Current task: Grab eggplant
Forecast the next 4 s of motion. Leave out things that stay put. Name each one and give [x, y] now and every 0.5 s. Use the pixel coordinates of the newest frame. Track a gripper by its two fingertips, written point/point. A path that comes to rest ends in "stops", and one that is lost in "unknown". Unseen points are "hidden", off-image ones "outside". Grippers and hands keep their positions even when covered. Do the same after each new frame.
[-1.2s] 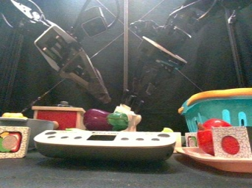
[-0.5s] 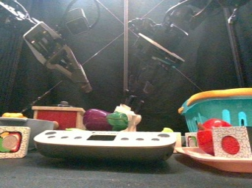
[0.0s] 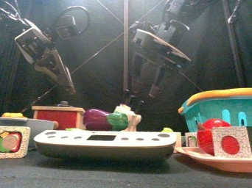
left gripper: [72, 94]/[74, 93] [64, 71]/[66, 69] [55, 75]/[58, 73] [47, 80]/[49, 78] [45, 81]/[47, 79] [44, 82]/[47, 80] stops
right gripper: [135, 93]/[152, 97] [124, 81]/[141, 90] [112, 89]/[130, 96] [99, 96]/[119, 102] [96, 106]/[118, 109] [95, 115]/[119, 116] [93, 124]/[119, 122] [93, 129]/[117, 124] [100, 129]/[114, 123]

